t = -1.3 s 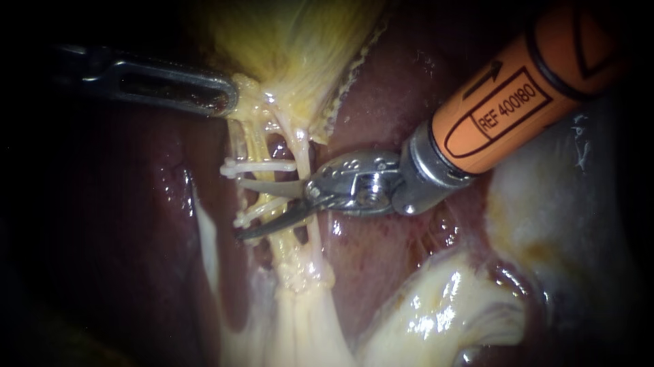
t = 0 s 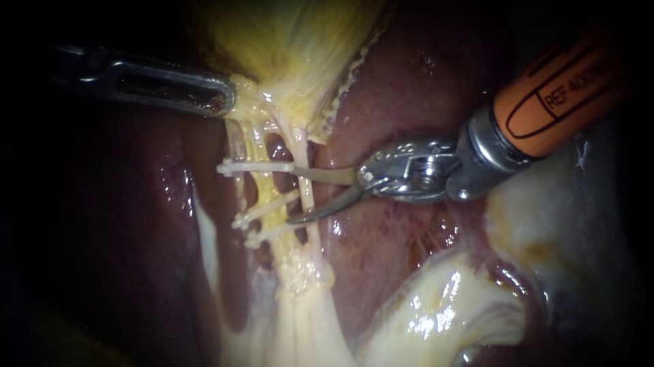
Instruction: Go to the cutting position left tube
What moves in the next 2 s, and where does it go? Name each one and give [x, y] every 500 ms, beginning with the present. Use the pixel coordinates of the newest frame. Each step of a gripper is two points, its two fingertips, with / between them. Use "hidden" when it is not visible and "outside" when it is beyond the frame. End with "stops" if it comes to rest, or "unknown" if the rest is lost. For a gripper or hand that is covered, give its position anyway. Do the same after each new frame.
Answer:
yellowish tube with white clips: [267, 196] [264, 196] [257, 196] [252, 196] [249, 195]
right gripper: [292, 170]/[286, 222] [271, 177]/[267, 223] [224, 187]/[225, 226] [190, 172]/[189, 214] [177, 162]/[176, 207]

